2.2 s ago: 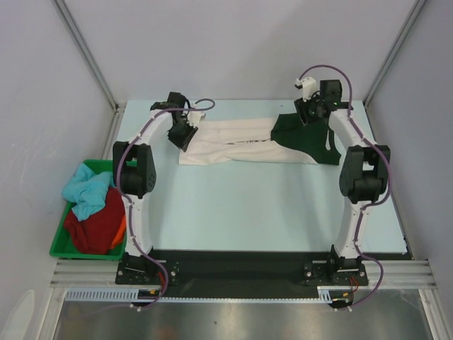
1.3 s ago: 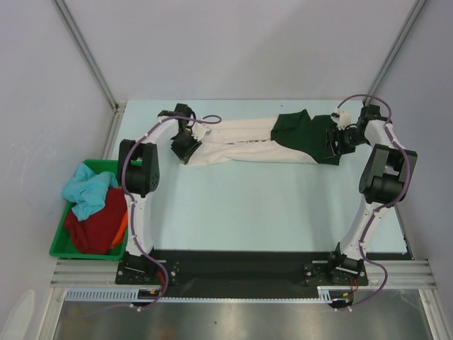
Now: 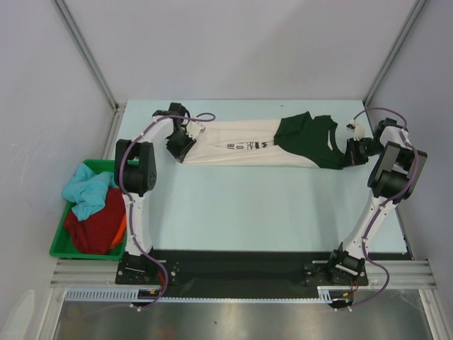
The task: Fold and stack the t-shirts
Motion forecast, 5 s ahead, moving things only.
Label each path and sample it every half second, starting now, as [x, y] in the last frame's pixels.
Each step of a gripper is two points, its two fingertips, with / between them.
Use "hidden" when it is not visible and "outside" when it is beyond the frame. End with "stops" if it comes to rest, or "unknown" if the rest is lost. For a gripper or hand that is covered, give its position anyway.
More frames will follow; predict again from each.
robot's left gripper: [177, 159]/[181, 162] [177, 156]/[180, 159] [184, 147]/[188, 150] [186, 153]/[189, 155] [187, 158]/[190, 161] [186, 163]/[189, 166] [180, 155]/[185, 162] [184, 154]/[187, 160] [184, 159]/[187, 164] [185, 161]/[185, 161] [184, 176]/[184, 176]
robot's right gripper: [341, 167]/[341, 167] [343, 153]/[350, 151] [310, 129]/[316, 126] [294, 136]/[299, 133] [288, 136]/[293, 133] [275, 119]/[282, 114] [289, 114]/[298, 109] [292, 131]/[302, 125] [299, 133]/[310, 126] [301, 134]/[312, 128] [305, 138]/[316, 134]

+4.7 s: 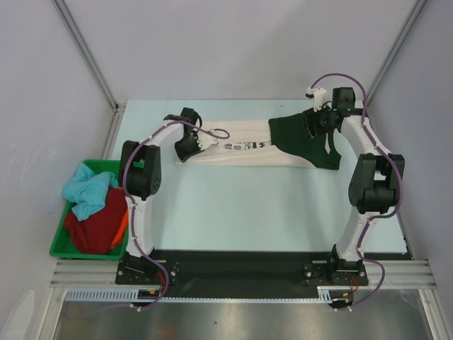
cream and dark green t-shirt: [260, 142] [257, 150] [254, 158] [251, 166] [249, 173] [256, 175] stops
robot's left gripper: [185, 163]/[185, 163] [185, 182]/[185, 182] [190, 200]/[190, 200] [199, 214]/[199, 214] [220, 230]/[220, 230] [248, 234]/[248, 234] [261, 236]/[261, 238] [246, 201]/[250, 220] [213, 195]/[224, 199] [208, 213]/[218, 215] [212, 218]/[213, 219]
robot's right gripper: [304, 134]/[315, 129] [305, 137]/[316, 133] [304, 139]/[314, 135] [295, 136]/[303, 133] [275, 126]/[285, 121] [262, 119]/[272, 113] [266, 113]/[280, 106] [293, 108]/[310, 104] [305, 136]/[319, 137] [301, 136]/[313, 138] [299, 133]/[301, 133]

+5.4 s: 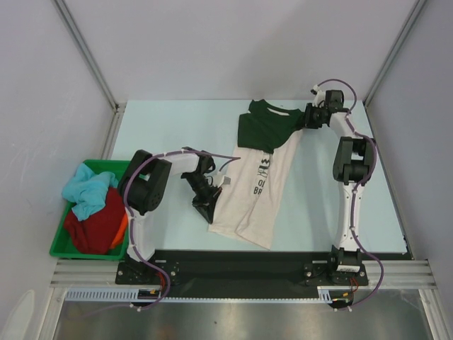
cream and dark green t-shirt: [258, 174] [254, 172] [253, 170] [253, 170] [253, 170] [253, 170] [253, 170] [253, 170] [253, 166] [254, 154] [256, 144]
robot's left gripper: [212, 223]/[212, 223] [213, 226]/[213, 226] [212, 227]/[221, 231] [207, 202]/[219, 208] [209, 216]/[221, 215] [210, 226]/[221, 223] [215, 227]/[222, 225] [220, 229]/[222, 229] [220, 219]/[220, 219] [223, 187]/[223, 187] [230, 162]/[230, 162]
robot's right gripper: [298, 127]/[299, 127] [289, 119]/[290, 119] [276, 114]/[285, 114] [299, 126]/[310, 130] [279, 207]/[288, 213] [276, 219]/[286, 226] [272, 225]/[281, 230] [272, 227]/[276, 229] [274, 220]/[274, 220] [281, 193]/[281, 193] [284, 159]/[284, 159]

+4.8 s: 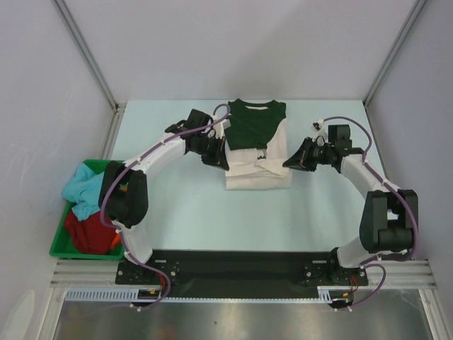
cream and dark green t-shirt: [256, 144] [256, 142] [256, 142] [256, 142] [256, 142] [256, 142] [257, 141] [258, 147] [258, 154] [258, 147] [256, 143]
robot's left gripper: [228, 169]/[228, 169] [218, 148]/[232, 149] [215, 180]/[229, 180] [222, 186]/[234, 183] [226, 185]/[235, 182] [230, 183]/[232, 182] [230, 179]/[230, 179] [227, 174]/[227, 174] [223, 181]/[223, 181] [229, 152]/[229, 152] [218, 122]/[229, 124]
robot's right gripper: [284, 165]/[284, 165] [280, 137]/[288, 141] [292, 176]/[300, 182] [288, 181]/[295, 186] [283, 179]/[290, 184] [281, 177]/[285, 180] [283, 177]/[283, 177] [290, 174]/[290, 174] [288, 185]/[288, 185] [286, 156]/[286, 156] [278, 122]/[286, 128]

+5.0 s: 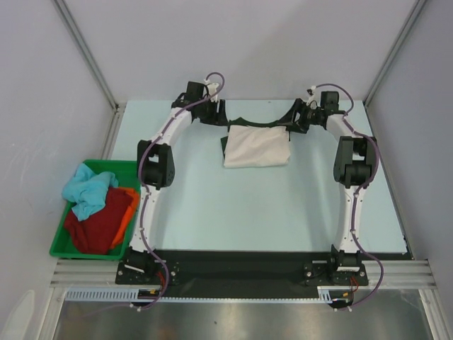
cream and dark green t-shirt: [256, 143] [256, 143] [256, 143] [257, 143] [258, 143] [294, 128] [319, 123] [330, 119] [339, 117] [343, 117] [345, 116]
robot's left gripper: [218, 122]/[229, 124] [218, 120]/[229, 122] [233, 152]/[240, 151] [233, 157]/[241, 156] [232, 149]/[240, 150] [221, 138]/[231, 142] [218, 139]/[228, 144] [223, 141]/[232, 147] [224, 142]/[234, 149] [226, 142]/[236, 150] [227, 124]/[243, 137]
robot's right gripper: [278, 122]/[286, 128] [283, 124]/[292, 129] [282, 135]/[293, 141] [278, 135]/[288, 140] [282, 141]/[282, 141] [319, 118]/[320, 118] [343, 122]/[343, 122] [355, 110]/[356, 110] [363, 112]/[363, 112] [366, 109]/[373, 107] [354, 89]/[379, 85]

